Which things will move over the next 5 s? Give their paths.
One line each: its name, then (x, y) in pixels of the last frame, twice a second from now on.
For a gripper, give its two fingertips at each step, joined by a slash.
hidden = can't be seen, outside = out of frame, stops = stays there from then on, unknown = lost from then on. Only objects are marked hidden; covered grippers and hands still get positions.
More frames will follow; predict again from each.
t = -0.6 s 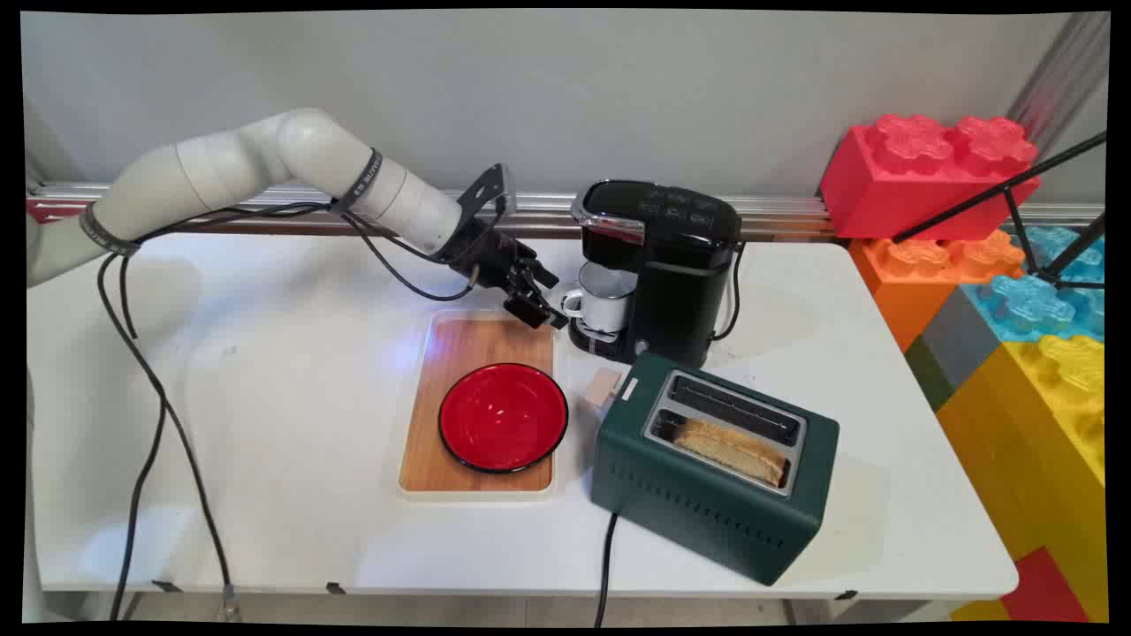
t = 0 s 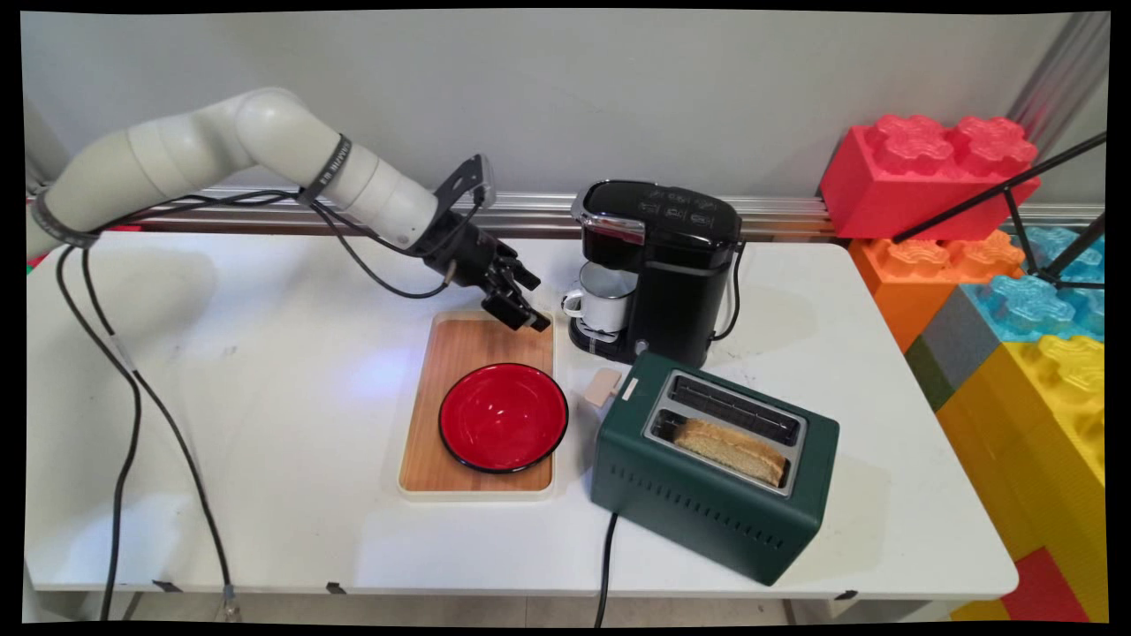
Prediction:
black robot gripper: (543, 325)/(535, 284) (551, 343)/(560, 291) (560, 360)/(585, 297) (563, 372)/(598, 307) (581, 367)/(599, 337) (588, 358)/(594, 349) (594, 366)/(600, 359) (600, 376)/(607, 369) (603, 383)/(611, 376) (607, 391)/(614, 384) (604, 400)/(611, 393)

